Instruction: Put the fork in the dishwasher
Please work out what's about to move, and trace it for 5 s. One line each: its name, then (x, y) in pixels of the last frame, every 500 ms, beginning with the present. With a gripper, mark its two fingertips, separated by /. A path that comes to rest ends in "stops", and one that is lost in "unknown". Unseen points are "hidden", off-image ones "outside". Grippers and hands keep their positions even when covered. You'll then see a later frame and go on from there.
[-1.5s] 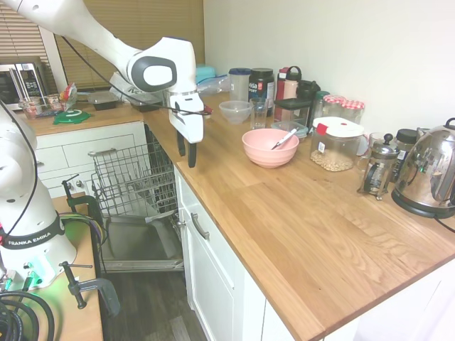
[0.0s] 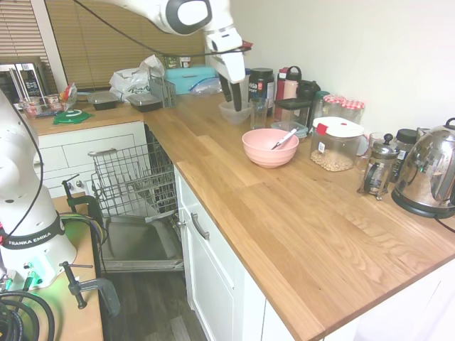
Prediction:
fork with white handle: (275, 146) (275, 146) (275, 146) (275, 146) (275, 146) (275, 146) (277, 146) (281, 127) (254, 88) (197, 90) (140, 109)
gripper: (241, 109)/(232, 100) (270, 129)/(261, 121) (277, 147)/(269, 138) (282, 148)/(273, 139) (280, 151)/(274, 143) (278, 149)/(275, 145) (277, 146)/(277, 146) (282, 131)/(282, 131) (258, 84)/(258, 84) (189, 91)/(189, 91) (138, 111)/(138, 111)

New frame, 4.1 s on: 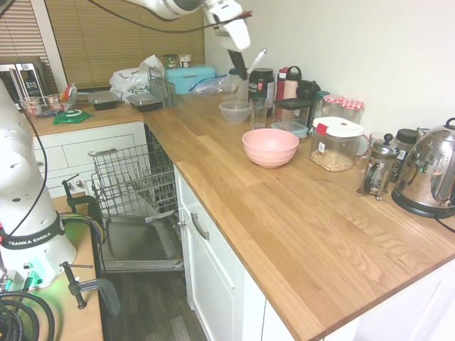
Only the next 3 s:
fork with white handle: (245, 76) (179, 96) (140, 114) (141, 130) (141, 143) (144, 160) (146, 164)
gripper: (242, 77)/(242, 77) (167, 98)/(167, 98) (139, 114)/(139, 114) (142, 128)/(142, 128) (139, 144)/(139, 144) (142, 161)/(142, 161) (143, 164)/(143, 164)

